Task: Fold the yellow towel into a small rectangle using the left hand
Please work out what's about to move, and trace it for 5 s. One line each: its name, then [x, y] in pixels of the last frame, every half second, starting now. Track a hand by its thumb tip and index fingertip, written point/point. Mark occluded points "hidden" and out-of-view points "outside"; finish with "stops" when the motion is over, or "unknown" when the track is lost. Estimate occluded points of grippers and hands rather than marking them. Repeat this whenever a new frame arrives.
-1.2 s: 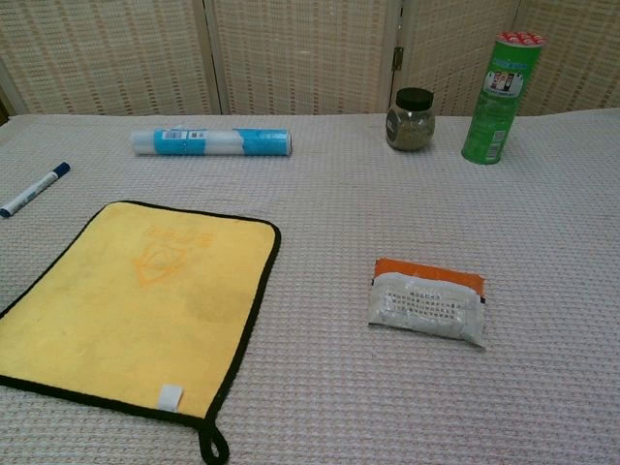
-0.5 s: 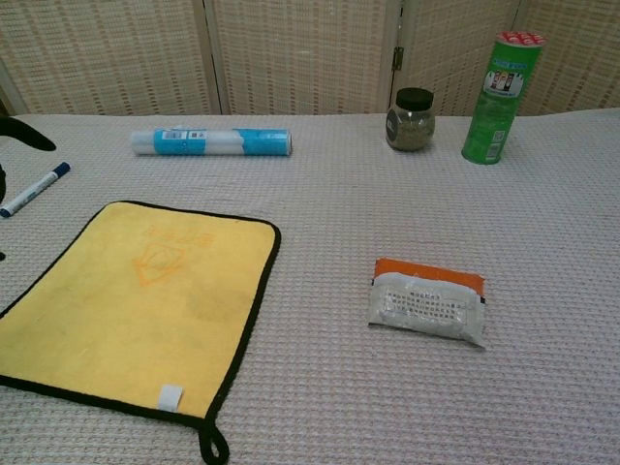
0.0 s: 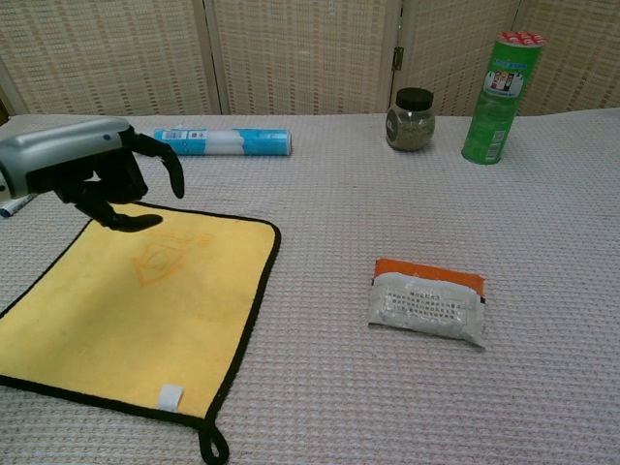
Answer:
yellow towel with dark backing: [141, 306] [141, 306] [141, 306] [141, 306] [141, 306] [141, 305] [140, 306] [130, 322] [118, 334] [116, 338] [116, 341]
left robot hand: [160, 219]/[180, 196] [195, 200]/[211, 179] [196, 207]/[208, 190] [195, 217]/[204, 205] [191, 220]/[198, 213] [191, 218]/[193, 211] [186, 216]/[188, 209] [130, 265]/[132, 257] [106, 335]/[124, 293] [87, 355]/[105, 311] [75, 380]/[91, 338]

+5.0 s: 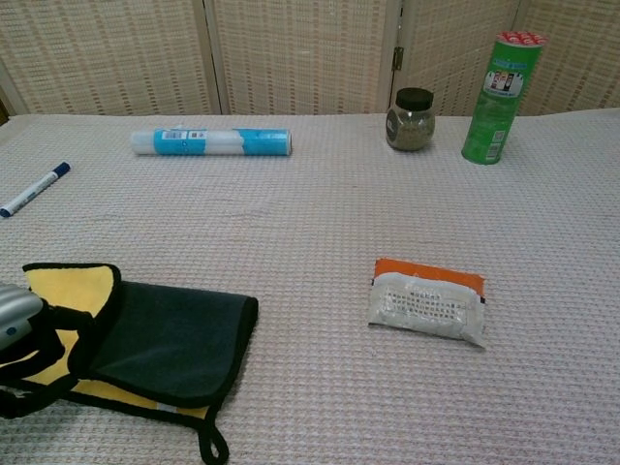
left robot hand: [75, 380]/[91, 338] [54, 350]/[96, 312] [66, 248]/[84, 234] [93, 256]/[113, 246] [115, 275]/[134, 266] [113, 277]/[130, 269] [106, 280]/[117, 275] [99, 279]/[105, 276] [60, 277]/[65, 274] [10, 323]/[13, 310] [0, 257]/[7, 217]

